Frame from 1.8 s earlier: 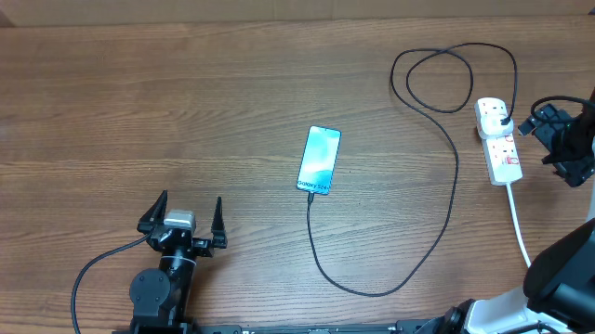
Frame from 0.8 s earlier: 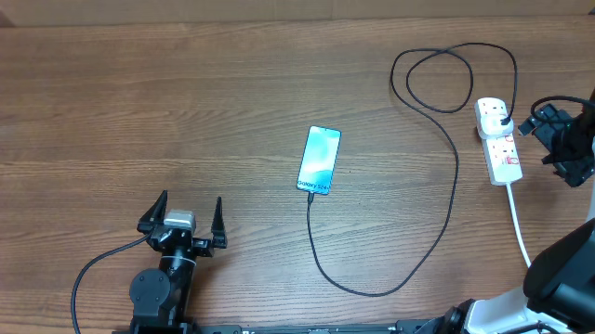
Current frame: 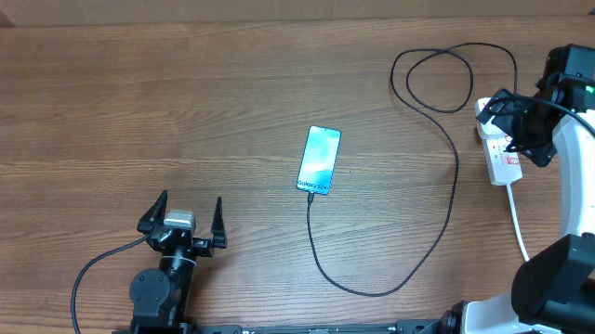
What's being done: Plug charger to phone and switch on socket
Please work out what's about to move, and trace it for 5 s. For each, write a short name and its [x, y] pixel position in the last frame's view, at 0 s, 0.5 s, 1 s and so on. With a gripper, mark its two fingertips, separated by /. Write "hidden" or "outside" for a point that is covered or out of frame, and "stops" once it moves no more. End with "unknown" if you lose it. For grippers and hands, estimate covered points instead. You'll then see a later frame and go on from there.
robot's right gripper: [483, 120]/[522, 149] [460, 122]/[502, 148] [461, 131]/[504, 158] [434, 165]/[478, 186] [433, 134]/[475, 153] [407, 141]/[448, 153] [397, 172]/[434, 181] [398, 164]/[435, 172] [395, 173]/[432, 178] [395, 188]/[431, 192] [397, 193]/[434, 196]

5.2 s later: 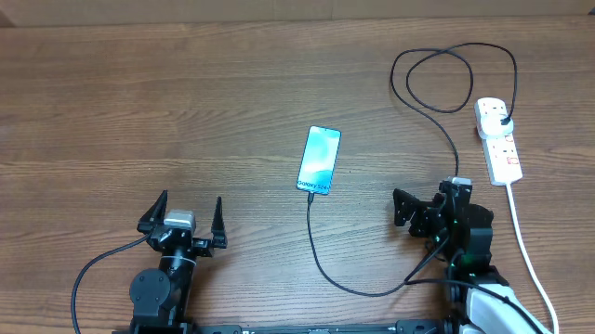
robot's right gripper: [398, 193]/[435, 196] [399, 195]/[436, 198] [399, 202]/[437, 205] [400, 204]/[438, 206] [402, 204]/[441, 206] [407, 197]/[446, 196] [409, 194]/[449, 192] [417, 190]/[460, 185] [417, 190]/[460, 185] [412, 192]/[454, 185] [411, 192]/[454, 185]

